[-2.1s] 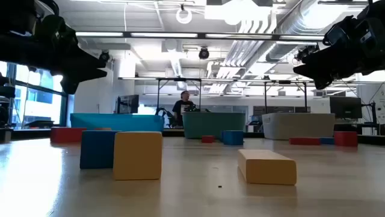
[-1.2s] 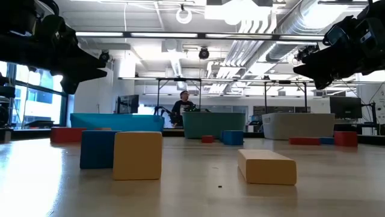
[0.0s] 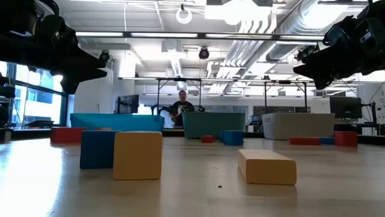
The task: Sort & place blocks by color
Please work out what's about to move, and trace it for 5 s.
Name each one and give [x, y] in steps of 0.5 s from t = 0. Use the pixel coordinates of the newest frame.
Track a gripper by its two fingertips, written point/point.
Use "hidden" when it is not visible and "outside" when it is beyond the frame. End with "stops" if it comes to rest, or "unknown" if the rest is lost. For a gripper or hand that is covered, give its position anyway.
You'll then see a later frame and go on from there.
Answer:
robot's left gripper: [107, 74]/[106, 67] [107, 74]/[106, 67] [107, 74]/[106, 67] [107, 74]/[106, 67] [107, 74]/[106, 67] [107, 74]/[106, 67] [107, 74]/[106, 66] [108, 70]/[107, 63] [110, 61]/[109, 51] stops
robot's right gripper: [301, 63]/[294, 71] [301, 63]/[294, 71] [301, 63]/[294, 71] [301, 63]/[294, 71] [300, 60]/[293, 69] [295, 20]/[290, 32] [279, 39]/[282, 47] [280, 83]/[284, 87] [277, 92]/[281, 95] [299, 114]/[299, 115] [297, 117]/[296, 117]

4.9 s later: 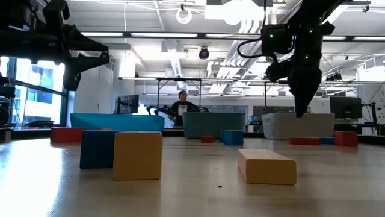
flat red block: [304, 141] [304, 141] [304, 141] [303, 136] [283, 115] [275, 103] [284, 106] hidden hidden hidden hidden
robot's left gripper: [110, 61]/[109, 51] [110, 62]/[110, 52] [110, 62]/[110, 52] [110, 65]/[109, 55] [110, 64]/[109, 55] [109, 65]/[109, 55] [109, 68]/[109, 59] [108, 73]/[108, 64] [107, 75]/[108, 66] [107, 76]/[108, 65] [109, 51]/[108, 39]
robot's right gripper: [299, 118]/[298, 118] [303, 129]/[297, 129] [310, 147]/[304, 145] [307, 146]/[306, 145] [283, 117]/[283, 117] [269, 95]/[271, 93] [282, 101]/[286, 100] [288, 121]/[292, 120] [293, 125]/[299, 123] [288, 109]/[297, 108] [276, 79]/[285, 80]

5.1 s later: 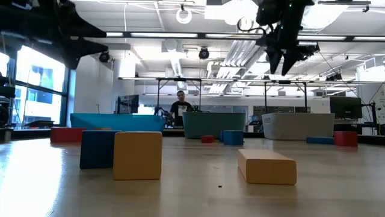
robot's left gripper: [109, 49]/[108, 37] [119, 35]/[117, 24] [125, 35]/[124, 18] [111, 33]/[110, 9] [107, 47]/[104, 24] [113, 65]/[109, 47] [116, 80]/[113, 67] [114, 106]/[112, 96] [113, 125]/[111, 120] [110, 136]/[107, 135] [106, 156]/[103, 161]
robot's right gripper: [273, 75]/[282, 76] [267, 69]/[277, 71] [268, 69]/[277, 71] [268, 69]/[277, 71] [268, 69]/[277, 71] [267, 68]/[276, 70] stops

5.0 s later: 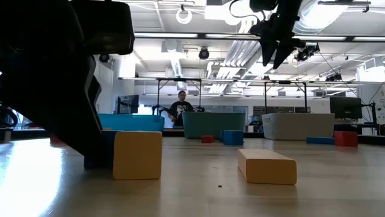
blue cube: [103, 149] [101, 148] [119, 110] [146, 69] [148, 60] hidden hidden hidden hidden hidden hidden
robot's left gripper: [106, 156]/[103, 161] [104, 158]/[102, 160] [111, 118]/[113, 118] [147, 70]/[151, 69] [146, 62]/[150, 61] [140, 76]/[144, 76] [141, 106]/[145, 106] [141, 115]/[146, 115] [141, 115]/[147, 115] [144, 107]/[151, 106] [156, 89]/[163, 86]
robot's right gripper: [265, 67]/[274, 69] [265, 67]/[274, 69] [265, 67]/[274, 69] [263, 67]/[271, 69] [256, 65]/[264, 67] [243, 57]/[252, 59] [238, 55]/[246, 58] [243, 61]/[252, 68] [267, 61]/[277, 67] [296, 54]/[303, 61] [325, 34]/[328, 46]

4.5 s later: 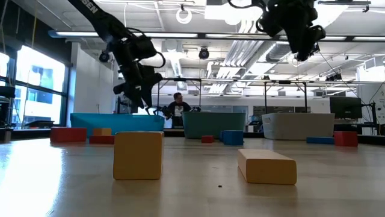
robot's left gripper: [144, 107]/[151, 106] [156, 89]/[163, 86] [162, 77]/[169, 72] [168, 71]/[173, 64] [169, 65]/[174, 56] [167, 64]/[173, 55] [165, 66]/[170, 57] [164, 66]/[169, 58] [165, 67]/[169, 58] [165, 67]/[170, 59] [164, 71]/[170, 64]
robot's right gripper: [296, 54]/[303, 61] [325, 34]/[328, 46] [365, 14]/[365, 29] [379, 8]/[380, 23] outside outside outside outside outside outside outside

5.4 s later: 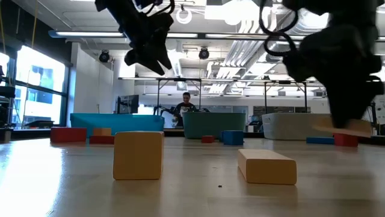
flat tan block: [342, 126] [248, 87] [228, 64] [217, 71] hidden hidden hidden hidden hidden hidden hidden
robot's left gripper: [164, 74]/[170, 69] [170, 69]/[176, 65] [167, 59]/[173, 57] [164, 52]/[170, 51] [160, 63]/[166, 62] [159, 69]/[164, 68] [157, 72]/[163, 70] [153, 78]/[159, 75] [126, 94]/[134, 91] [101, 105]/[109, 102] [79, 115]/[87, 114]
robot's right gripper: [338, 129]/[343, 132] [237, 89]/[241, 94] [221, 56]/[224, 59] [211, 71]/[214, 73] [211, 103]/[215, 104] [219, 121]/[224, 122] [217, 121]/[225, 122] [215, 104]/[223, 107] [215, 94]/[223, 97] stops

